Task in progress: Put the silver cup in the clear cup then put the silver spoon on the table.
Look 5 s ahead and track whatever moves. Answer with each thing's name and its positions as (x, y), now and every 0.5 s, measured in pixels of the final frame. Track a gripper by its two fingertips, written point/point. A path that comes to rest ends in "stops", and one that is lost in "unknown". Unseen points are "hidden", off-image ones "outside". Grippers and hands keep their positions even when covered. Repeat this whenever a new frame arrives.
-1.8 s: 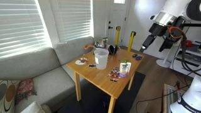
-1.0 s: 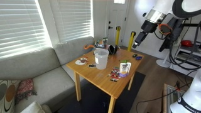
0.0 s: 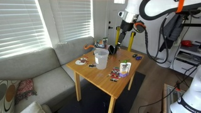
silver cup with stripes: (99, 51) (99, 51) (99, 51) (99, 51) (99, 51) (99, 51) (99, 50) (100, 49) (101, 43) (100, 36) (101, 43)
silver spoon: (98, 48) (98, 48) (98, 48) (98, 48) (98, 48) (98, 48) (98, 48) (98, 47) (99, 40) (98, 32) (99, 39)
gripper: (120, 41)/(118, 46) (120, 41)/(117, 46) (112, 41)/(110, 46) (106, 42)/(104, 46) (102, 43)/(100, 46) (98, 47)/(97, 49) (98, 49)/(97, 49) (98, 47)/(98, 47) (100, 39)/(100, 40) (99, 31)/(99, 31) (101, 37)/(101, 38)

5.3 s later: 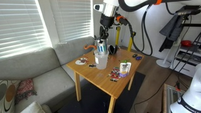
silver cup with stripes: (101, 47) (100, 51) (100, 59) stops
silver spoon: (99, 44) (98, 48) (99, 56) (99, 56) (99, 56) (99, 56) (99, 56) (99, 56) (100, 56) (100, 56) (103, 50)
gripper: (101, 42)/(101, 43) (99, 47)/(99, 48) (100, 51)/(100, 52) (100, 49)/(101, 52) (99, 45)/(101, 50) (97, 47)/(99, 52) (95, 48)/(96, 51) (95, 47)/(97, 50) (96, 48)/(97, 49) (97, 48)/(97, 48) (99, 42)/(99, 42)

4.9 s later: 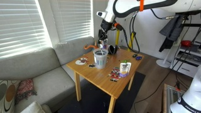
silver spoon: (102, 51) (108, 42) (110, 36) (113, 38) (117, 46) (116, 55) (115, 61) (115, 64) stops
gripper: (99, 44)/(99, 44) (105, 33)/(105, 33) (108, 28)/(108, 28) (111, 30)/(111, 30) (114, 39)/(114, 39) (112, 48)/(112, 48) (111, 54)/(111, 55) (110, 58)/(110, 58) (111, 59)/(111, 59) (111, 59)/(111, 59) (109, 53)/(110, 53)

